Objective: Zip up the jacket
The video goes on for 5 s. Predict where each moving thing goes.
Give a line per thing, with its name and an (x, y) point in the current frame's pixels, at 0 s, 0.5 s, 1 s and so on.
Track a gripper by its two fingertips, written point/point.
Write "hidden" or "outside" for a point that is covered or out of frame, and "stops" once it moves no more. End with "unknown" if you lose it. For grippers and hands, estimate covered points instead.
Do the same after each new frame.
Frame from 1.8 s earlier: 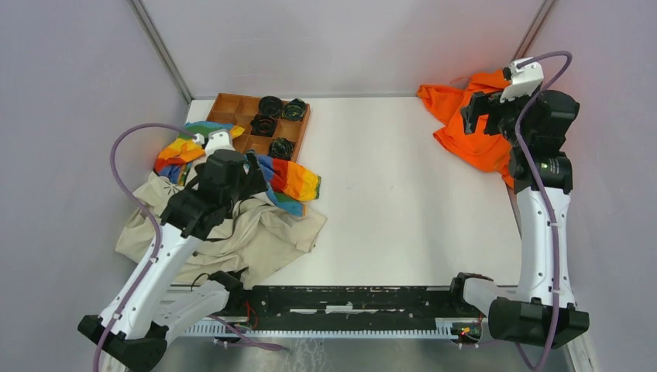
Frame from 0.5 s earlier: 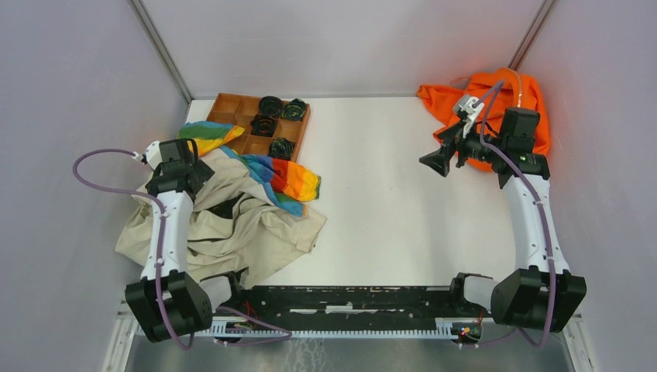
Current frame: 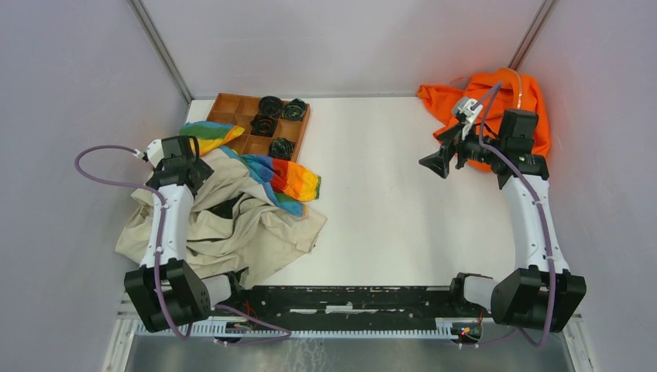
beige jacket with black lining: (221, 224) (216, 216) (216, 181) (253, 132) (332, 133) (396, 119) (430, 90) (408, 125) (393, 160) (383, 189) (383, 189)
robot's left gripper: (180, 199)/(199, 177) (184, 190)/(184, 190) (169, 87)/(169, 87) outside (396, 1)/(396, 1) outside (382, 15)/(382, 15) (356, 75)/(356, 75) (312, 123)/(328, 120) (306, 165)/(321, 164) (341, 197)/(359, 200)
robot's right gripper: (421, 160)/(437, 138) (421, 168)/(436, 145) (423, 160)/(438, 136) (404, 160)/(414, 126) (378, 151)/(391, 115) (437, 66)/(437, 66) outside (446, 68)/(446, 68) (397, 159)/(399, 156) (397, 184)/(405, 170) (408, 185)/(417, 172)

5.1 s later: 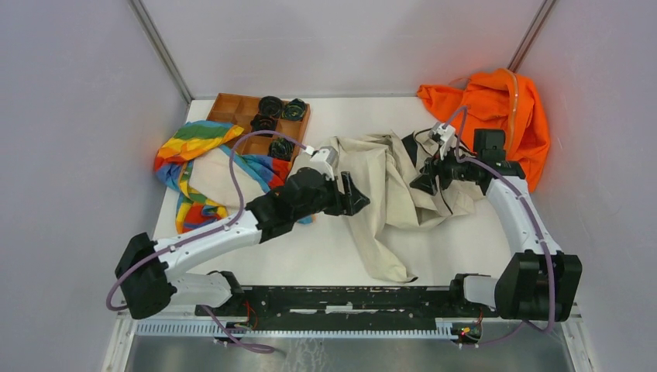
beige jacket with black lining: (383, 189) (383, 189) (402, 180) (393, 179) (384, 179) (375, 179) (377, 178) (379, 178) (380, 178) (368, 175) (342, 178)
robot's left gripper: (349, 197)/(368, 199) (363, 198)/(385, 198) (368, 184)/(368, 184) (396, 106)/(396, 106) (362, 94)/(362, 94) (285, 136)/(296, 131) (269, 128)/(288, 125) (332, 177)/(345, 181) (317, 169)/(334, 175) (265, 139)/(285, 144) (219, 148)/(239, 149)
robot's right gripper: (410, 184)/(420, 171) (414, 186)/(417, 182) (437, 124)/(437, 124) (564, 23)/(564, 23) outside (371, 76)/(371, 76) (386, 103)/(405, 85) (443, 164)/(460, 143) (452, 196)/(459, 184) (375, 114)/(375, 114) (296, 161)/(293, 123)

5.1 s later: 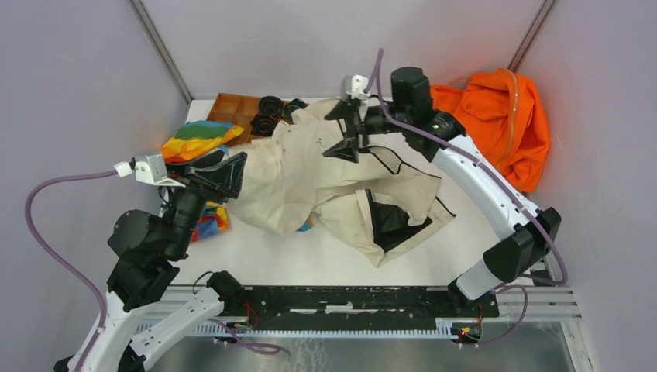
beige jacket with black lining: (335, 180) (336, 183) (333, 187) (331, 198) (332, 213) stops
robot's left gripper: (225, 148)/(246, 150) (249, 148)/(274, 147) (293, 151)/(313, 146) (268, 141)/(288, 134) (284, 155)/(303, 150) (320, 147)/(343, 149) (314, 147)/(332, 150) (321, 145)/(321, 145) (310, 134)/(310, 134) (311, 143)/(311, 143) (310, 152)/(310, 152)
robot's right gripper: (322, 153)/(324, 119) (382, 172)/(394, 148) (376, 183)/(377, 180) (312, 227)/(308, 216) (342, 205)/(337, 173) (396, 157)/(408, 130) (409, 158)/(423, 135) (401, 148)/(410, 121) (386, 129)/(393, 104) (358, 112)/(365, 88) (346, 107)/(351, 91)

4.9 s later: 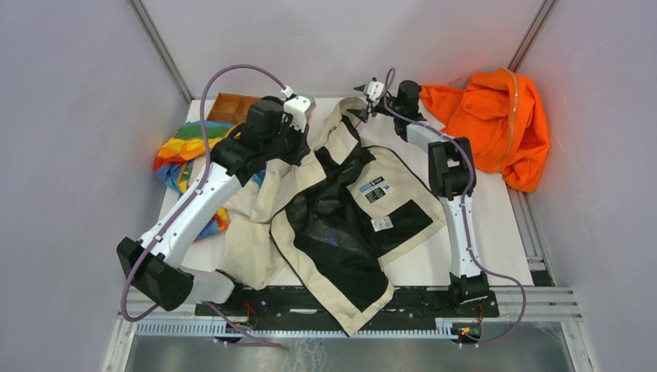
beige jacket with black lining: (332, 213) (332, 213) (332, 214) (332, 214) (332, 214) (333, 213) (340, 207) (363, 149) (375, 142) (385, 137) (360, 151)
robot's left gripper: (310, 150)/(310, 150) (307, 161)/(307, 161) (298, 161)/(318, 170) (309, 165)/(327, 176) (315, 172)/(331, 186) (318, 184)/(318, 184) (310, 157)/(310, 157) (307, 76)/(307, 76) outside outside (299, 14)/(299, 14)
robot's right gripper: (348, 110)/(354, 90) (352, 110)/(352, 110) (354, 104)/(354, 104) (355, 105)/(355, 105) (356, 107)/(356, 107) (359, 105)/(359, 105) (381, 84)/(381, 84) (437, 1)/(437, 1) outside outside (464, 16)/(464, 16)

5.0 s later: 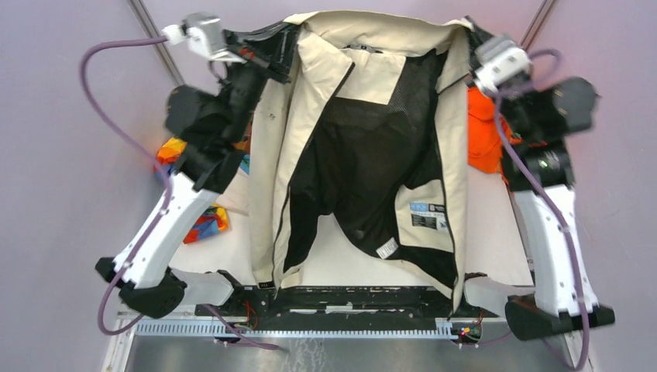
beige jacket with black lining: (361, 150) (349, 158) (347, 155) (346, 166) stops
robot's left gripper: (298, 14)/(298, 14) (310, 52)/(310, 52) (315, 45)/(316, 44) (287, 53)/(311, 40) (266, 133)/(291, 130) (257, 207)/(280, 200) (255, 216)/(280, 208) (270, 214)/(275, 212) (297, 202)/(297, 202) (371, 220)/(383, 217) (363, 187)/(378, 187)
robot's right gripper: (466, 16)/(466, 16) (421, 59)/(421, 59) (416, 50)/(419, 49) (407, 67)/(433, 51) (415, 146)/(431, 122) (412, 199)/(426, 177) (410, 206)/(425, 186) (411, 205)/(426, 185) (415, 203)/(431, 183) (420, 200)/(439, 182) (420, 205)/(435, 184)

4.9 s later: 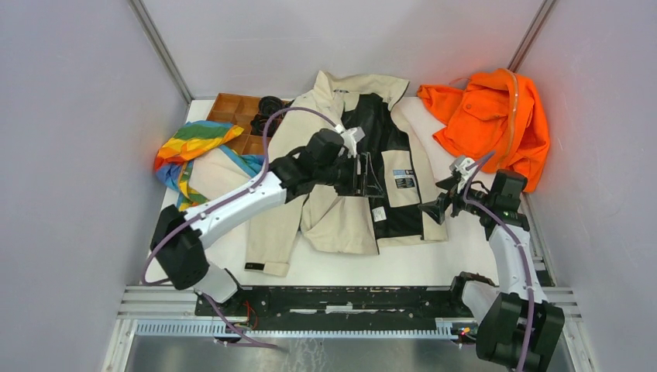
beige jacket with black lining: (346, 171) (346, 171) (346, 171) (346, 171) (346, 171) (346, 171) (347, 178) (348, 193) (349, 198) stops
robot's left gripper: (368, 193)/(382, 193) (333, 179)/(351, 178) (314, 167)/(333, 166) (314, 169)/(333, 164) (311, 172)/(329, 164) (316, 170)/(335, 162) (332, 165)/(349, 159) (359, 169)/(374, 162) (385, 166)/(396, 160) (395, 170)/(404, 166) (401, 172)/(408, 169)
robot's right gripper: (419, 204)/(436, 184) (421, 203)/(436, 184) (431, 171)/(446, 159) (412, 142)/(429, 130) (404, 135)/(417, 125) (410, 138)/(413, 135) (415, 136)/(416, 136) (411, 166)/(411, 166) (406, 182)/(407, 181) stops

